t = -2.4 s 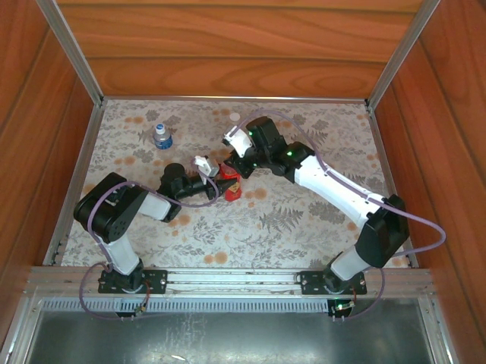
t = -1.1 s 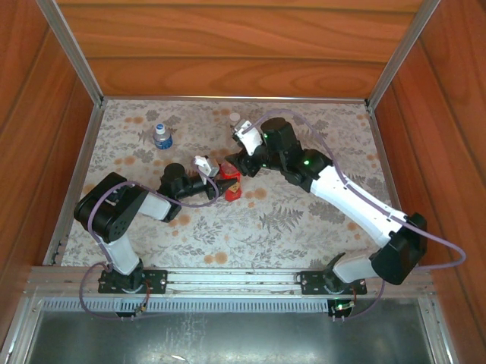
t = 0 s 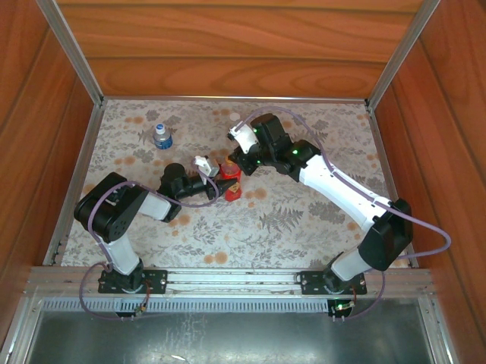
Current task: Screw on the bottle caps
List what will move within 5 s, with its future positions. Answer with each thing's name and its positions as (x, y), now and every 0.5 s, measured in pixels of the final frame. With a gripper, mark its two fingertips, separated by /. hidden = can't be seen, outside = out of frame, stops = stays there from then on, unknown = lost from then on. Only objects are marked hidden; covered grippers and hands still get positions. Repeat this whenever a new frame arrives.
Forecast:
robot's left gripper: (231, 168)/(237, 180) (231, 168)/(237, 181) (232, 170)/(237, 182) (234, 176)/(238, 189) stops
robot's right gripper: (230, 158)/(236, 153) (232, 159)/(236, 155) (231, 162)/(237, 157) (233, 163)/(239, 159) (231, 161)/(235, 159) (231, 164)/(234, 163) (231, 165)/(233, 164) (230, 167)/(234, 164) (229, 168)/(234, 163) stops

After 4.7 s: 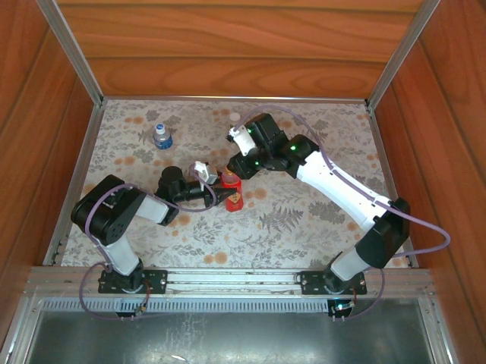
red-labelled bottle: (232, 190) (232, 190) (232, 190) (233, 191) (234, 197) (235, 198) (235, 194) (236, 189) (233, 195) (229, 201) (227, 202)
orange bottle cap: (229, 169) hidden hidden hidden (234, 180) hidden hidden hidden (232, 174) (233, 182) (233, 185)
robot's left gripper: (233, 178)/(236, 191) (233, 178)/(237, 190) (233, 178)/(237, 190) (233, 179)/(237, 191) (235, 184)/(237, 196) (235, 187)/(236, 200) (235, 179)/(239, 190) (237, 173)/(242, 183) (235, 180)/(240, 191) (230, 190)/(234, 203) (228, 191)/(232, 204)
robot's right gripper: (228, 168)/(239, 161) (226, 171)/(235, 165) (225, 171)/(232, 166) (226, 172)/(232, 167) (229, 179)/(232, 172) (230, 184)/(231, 176) (230, 174)/(235, 168) (231, 169)/(242, 162) (241, 190)/(247, 170) (242, 194)/(240, 177) (237, 194)/(235, 181)

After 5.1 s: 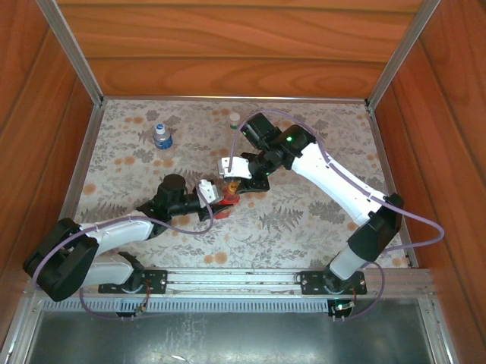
red-labelled bottle: (227, 202) (227, 202) (227, 196) (226, 191) (228, 194) (229, 196) (229, 198) (230, 193) (230, 188) stops
orange bottle cap: (232, 185) (232, 184) (233, 179) (234, 174) (235, 177) (236, 180) (236, 182) (238, 177) (239, 172) (240, 169) (239, 173)
robot's left gripper: (228, 191)/(232, 204) (228, 191)/(232, 204) (228, 182)/(232, 195) (229, 178)/(234, 190) (231, 183)/(235, 196) (232, 186)/(235, 199) (231, 187)/(235, 200) (231, 186)/(235, 200) (231, 179)/(235, 191) (234, 174)/(238, 186) (233, 178)/(237, 191)
robot's right gripper: (237, 194)/(235, 182) (234, 193)/(233, 184) (233, 183)/(235, 176) (230, 176)/(240, 171) (247, 187)/(247, 168) (240, 190)/(236, 175) (239, 190)/(236, 179) (238, 188)/(236, 179) (236, 178)/(241, 172) (238, 174)/(248, 168) (251, 181)/(254, 163)

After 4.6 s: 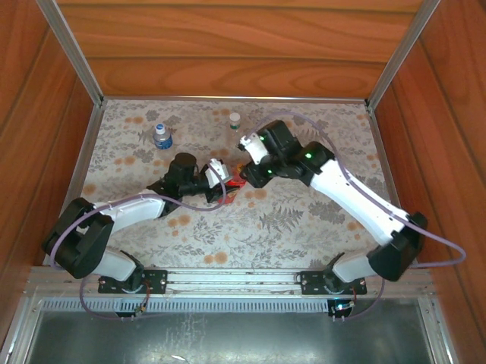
robot's right gripper: (241, 176)/(252, 167) (250, 181)/(251, 163) (243, 181)/(240, 165) (239, 182)/(237, 173) (237, 176)/(240, 169) (236, 175)/(244, 172) (250, 188)/(251, 170) (243, 184)/(241, 170) (240, 182)/(237, 171) (238, 181)/(237, 173) (232, 175)/(239, 172)

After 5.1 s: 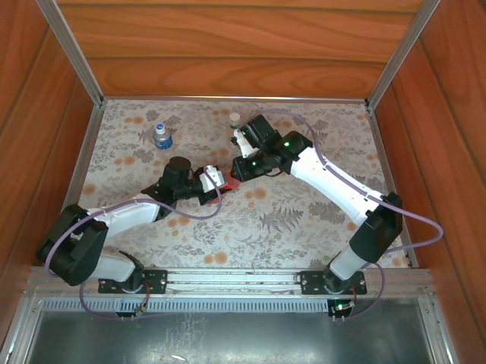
red-labelled bottle: (227, 187) (227, 187) (227, 188) (227, 188) (227, 188) (227, 188) (227, 188) (227, 189) (230, 186) (237, 179) (236, 180)
orange bottle cap: (235, 174) (236, 173) (236, 174) (235, 175) (235, 175) (235, 175) (235, 175) (236, 176) (238, 170) (244, 155) (245, 157)
robot's left gripper: (227, 176)/(231, 189) (229, 176)/(232, 189) (229, 176)/(233, 190) (230, 177)/(233, 190) (229, 177)/(233, 190) (229, 178)/(232, 191) (229, 177)/(232, 190) (228, 178)/(232, 191) (230, 170)/(235, 183) (241, 164)/(244, 176) (240, 162)/(244, 179)
robot's right gripper: (232, 175)/(239, 173) (239, 181)/(244, 165) (238, 182)/(237, 169) (238, 180)/(236, 169) (237, 180)/(236, 171) (235, 180)/(238, 173) (235, 174)/(241, 172) (232, 176)/(241, 174) (240, 167)/(252, 155) (240, 153)/(251, 147) (238, 155)/(244, 151)

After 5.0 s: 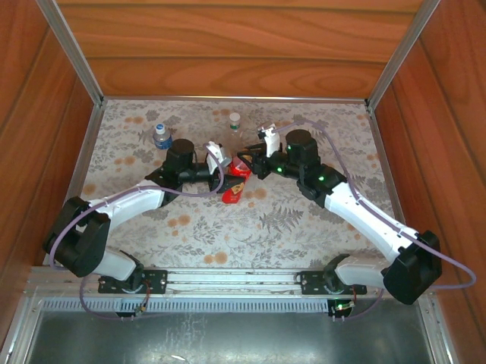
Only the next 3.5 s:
red-labelled bottle: (236, 180) (252, 157) (264, 138) stops
orange bottle cap: (245, 157) (255, 135) (264, 118) (266, 117) (269, 116) stops
robot's left gripper: (239, 162)/(244, 179) (223, 158)/(236, 180) (209, 158)/(227, 178) (207, 156)/(226, 175) (174, 150)/(198, 164) (133, 161)/(161, 165) (127, 165)/(153, 164) (123, 158)/(150, 156)
robot's right gripper: (238, 155)/(244, 151) (251, 134)/(258, 130) (261, 118)/(268, 115) (257, 120)/(271, 113) (276, 114)/(300, 105) (309, 158)/(336, 157) (310, 164)/(335, 165) (310, 160)/(334, 161)

